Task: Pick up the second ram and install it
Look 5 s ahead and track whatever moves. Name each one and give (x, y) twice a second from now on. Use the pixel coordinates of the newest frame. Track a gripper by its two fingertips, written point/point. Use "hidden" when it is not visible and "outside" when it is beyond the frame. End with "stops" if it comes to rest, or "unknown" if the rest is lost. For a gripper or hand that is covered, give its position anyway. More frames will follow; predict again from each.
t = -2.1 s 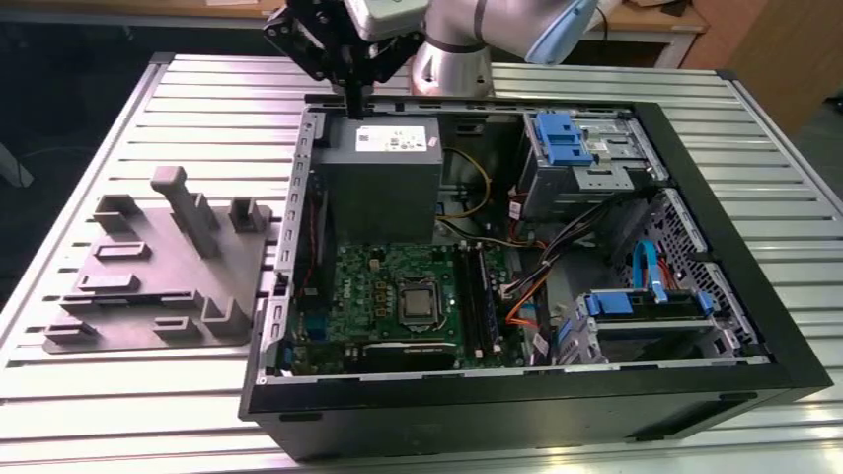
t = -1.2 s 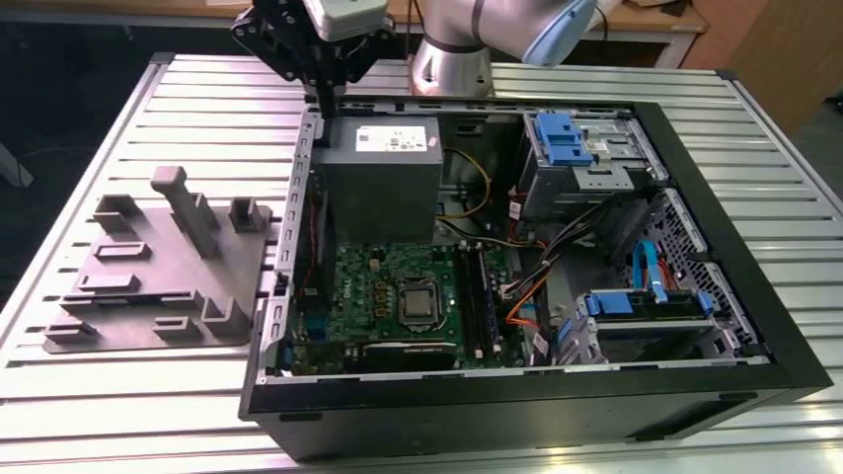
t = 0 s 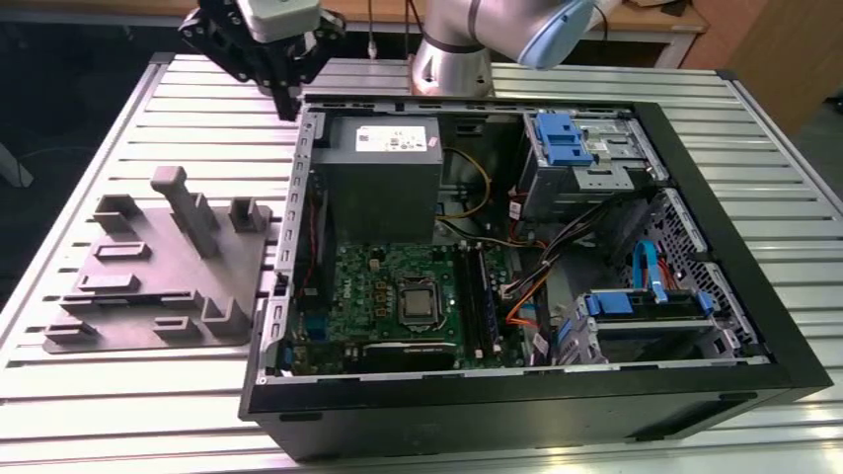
gripper: (293, 123)/(292, 123) (275, 124)/(275, 124) (258, 126)/(257, 126) (245, 129)/(245, 129) (234, 133)/(234, 133) (226, 137)/(225, 137) (215, 143)/(215, 143) (206, 149)/(206, 149) (196, 155)/(196, 155) (184, 163)/(183, 163) (162, 176)/(162, 176)

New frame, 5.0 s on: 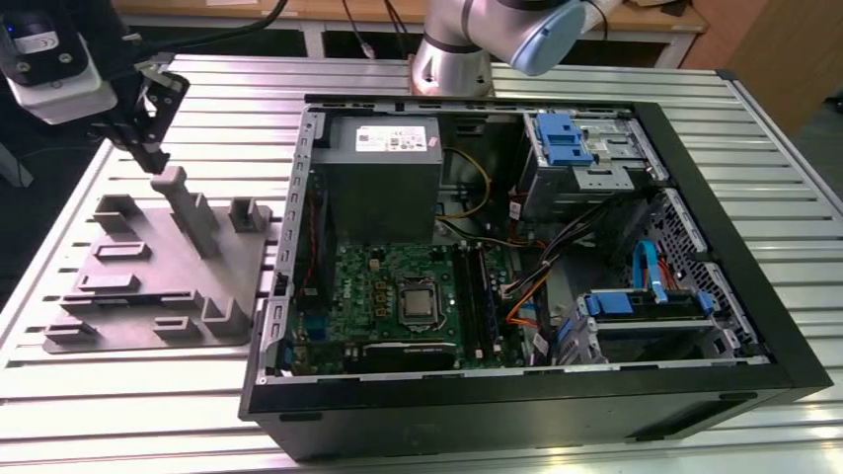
gripper: (162, 176)/(162, 176) (154, 182)/(153, 182) (146, 188)/(146, 188) (140, 194)/(139, 194) (134, 200)/(134, 200) (128, 206)/(128, 206) (124, 213)/(124, 213) (124, 219)/(124, 219) (123, 225)/(123, 225) (120, 230)/(120, 230) (118, 235)/(117, 235)

